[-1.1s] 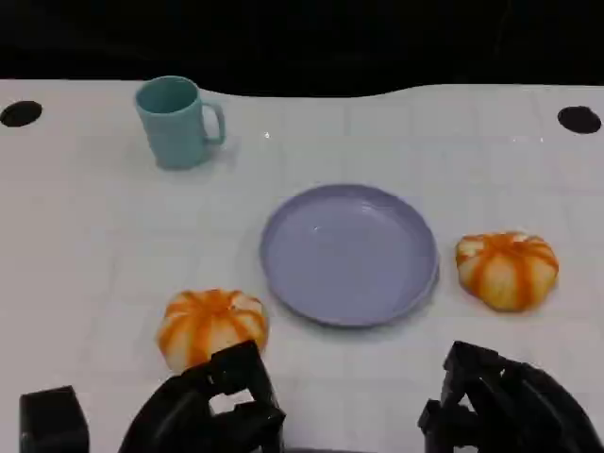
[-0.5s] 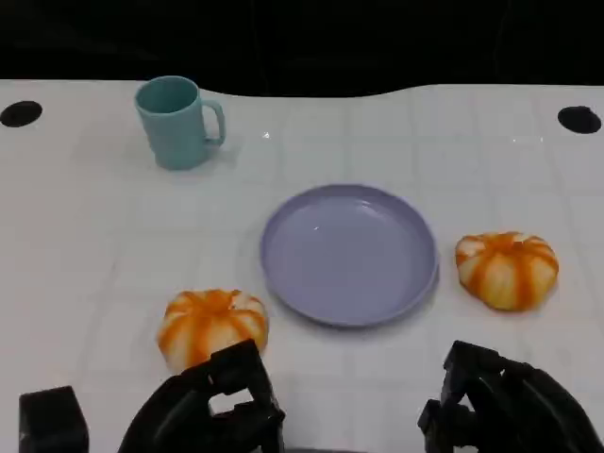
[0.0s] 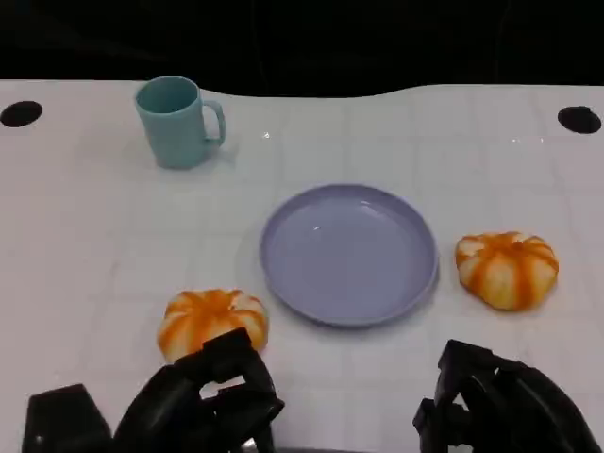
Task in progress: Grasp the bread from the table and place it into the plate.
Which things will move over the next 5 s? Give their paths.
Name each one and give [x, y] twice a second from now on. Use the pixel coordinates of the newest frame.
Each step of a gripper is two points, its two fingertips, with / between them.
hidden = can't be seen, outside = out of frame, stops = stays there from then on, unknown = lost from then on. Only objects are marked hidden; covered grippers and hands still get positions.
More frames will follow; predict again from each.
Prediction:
orange-striped bread bun: [212, 331] [212, 331] [212, 331] [212, 331] [212, 331] [211, 329] [207, 321] [203, 309] [199, 301] [194, 287] [207, 250]
left gripper: [282, 404]/[270, 396] [274, 388]/[287, 325] [249, 388]/[264, 285] [230, 389]/[251, 280] [224, 383]/[246, 290] [216, 371]/[241, 296] [217, 359]/[236, 297] [225, 348]/[233, 296] [226, 339]/[229, 289] [222, 328]/[226, 273] [233, 296]/[238, 242]

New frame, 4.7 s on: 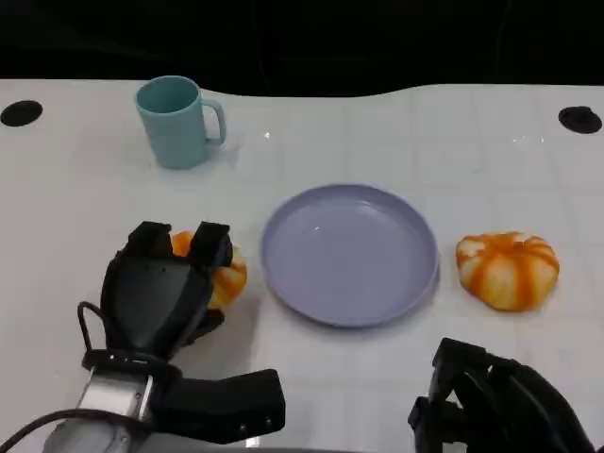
orange-striped bread bun: [194, 271] [216, 236] [277, 219] [304, 227] [320, 244] [324, 268] stops
left gripper: [222, 316]/[226, 260] [240, 282]/[246, 229] [292, 263]/[304, 208] [309, 270]/[336, 212] [317, 283]/[357, 213] [318, 291]/[358, 185] [318, 288]/[353, 195] [324, 306]/[337, 248] [306, 349]/[295, 332] [299, 388]/[288, 379] [296, 402]/[287, 395]

